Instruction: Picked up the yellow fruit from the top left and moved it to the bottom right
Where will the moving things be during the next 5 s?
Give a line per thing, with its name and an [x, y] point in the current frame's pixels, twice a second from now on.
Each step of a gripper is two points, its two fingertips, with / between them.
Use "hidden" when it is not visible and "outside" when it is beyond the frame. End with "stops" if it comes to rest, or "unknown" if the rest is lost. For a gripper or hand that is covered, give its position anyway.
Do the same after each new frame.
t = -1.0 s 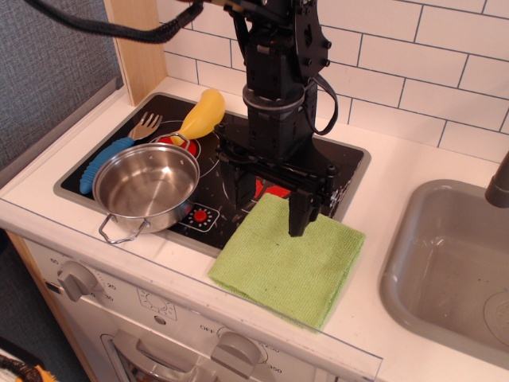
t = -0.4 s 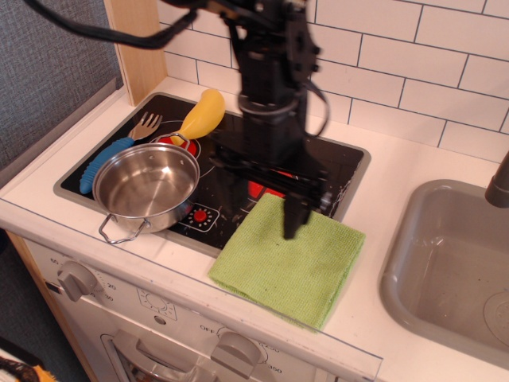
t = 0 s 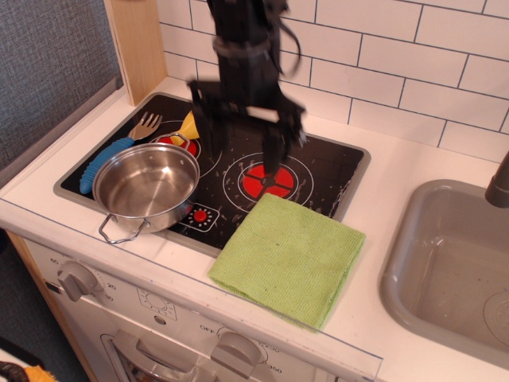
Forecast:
yellow toy banana: [202, 118] [202, 118] [200, 118] [194, 112] [205, 120] [244, 156] [282, 193] [294, 227] [299, 246] stops
black robot gripper: [212, 155]/[271, 174] [186, 83]/[239, 96] [173, 105]/[222, 115] [172, 116]/[216, 125] [190, 124]/[229, 134] [228, 160]/[272, 173] [266, 197]/[315, 213] [276, 224]/[322, 244] [275, 208]/[336, 237] [266, 176]/[330, 201] [265, 174]/[328, 199]

